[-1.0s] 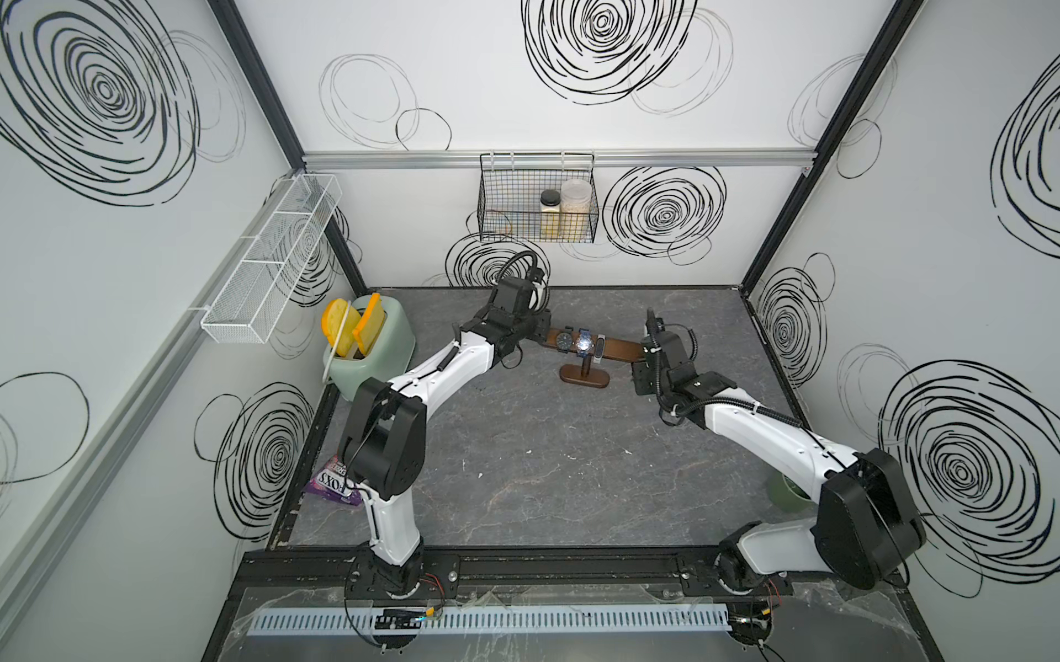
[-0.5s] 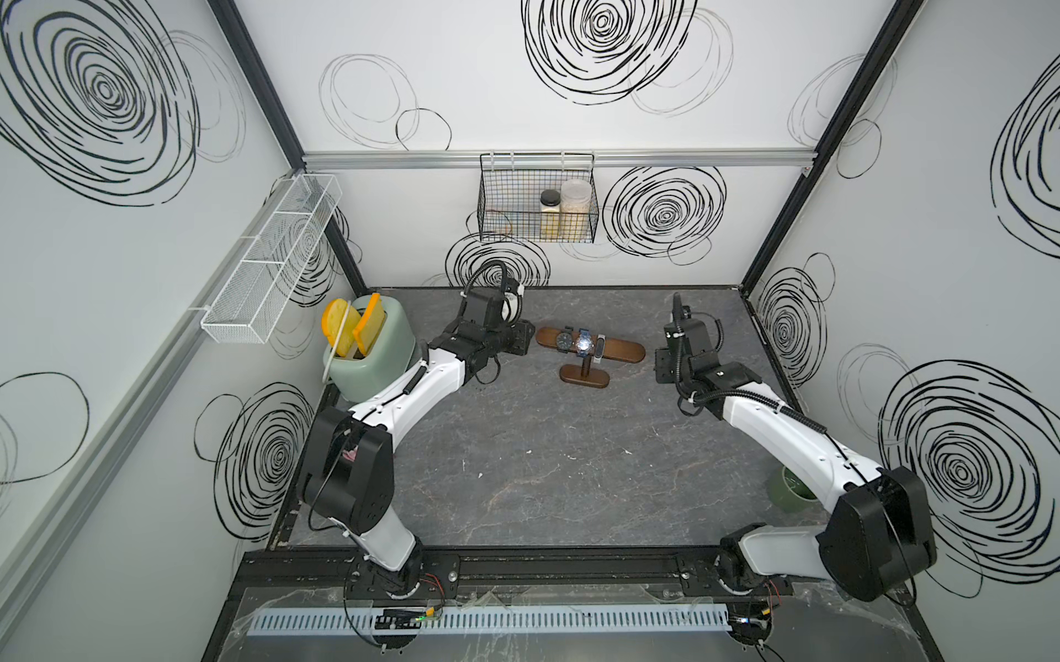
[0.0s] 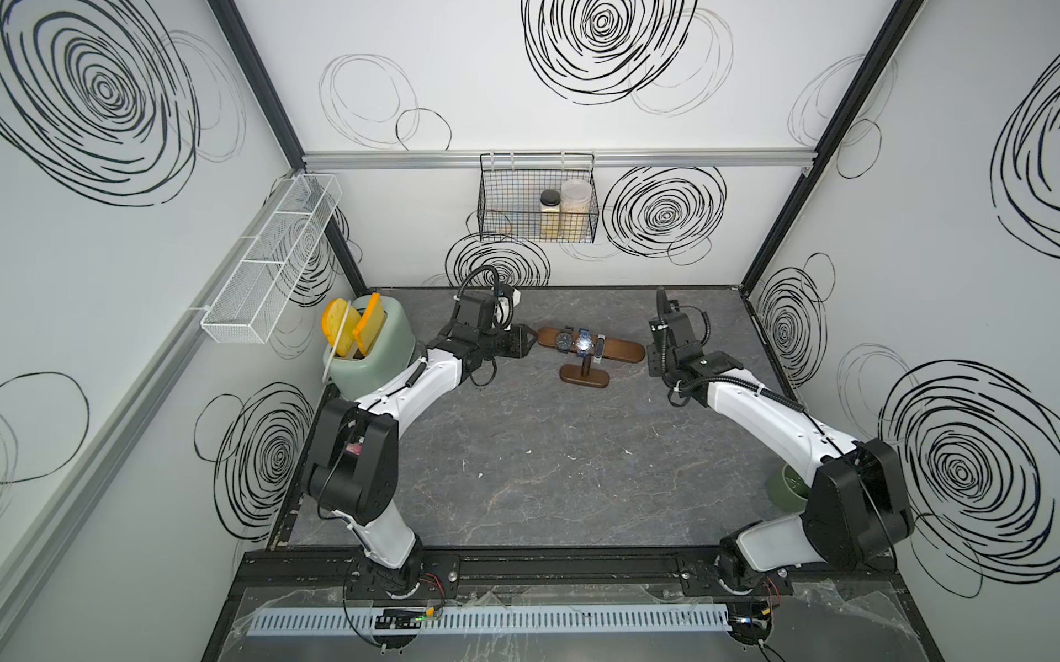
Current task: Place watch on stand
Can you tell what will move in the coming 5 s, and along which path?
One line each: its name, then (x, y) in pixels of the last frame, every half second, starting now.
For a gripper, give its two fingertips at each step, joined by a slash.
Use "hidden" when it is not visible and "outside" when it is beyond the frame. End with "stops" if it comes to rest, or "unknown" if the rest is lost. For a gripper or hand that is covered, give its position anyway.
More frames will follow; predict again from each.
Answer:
black wristwatch: (654, 359) (646, 356) (637, 353) (628, 351) (617, 348) (613, 344) hidden hidden (613, 344) stops
robot's left gripper: (525, 336)/(537, 336) (529, 339)/(541, 340) (530, 340)/(542, 341) (530, 340)/(542, 341) (531, 340)/(543, 341) (531, 340)/(543, 341) (531, 341)/(543, 341) (532, 342)/(544, 343) (527, 339)/(543, 341) (453, 356)/(494, 358) (412, 391)/(453, 388)
robot's right gripper: (662, 350)/(679, 349) (653, 346)/(669, 345) (647, 344)/(662, 343) (639, 345)/(655, 344) (628, 348)/(643, 347) (619, 348)/(634, 346) (609, 347)/(623, 344) (607, 347)/(626, 343) (625, 324)/(659, 322) (665, 380)/(705, 383) (678, 398)/(721, 400)

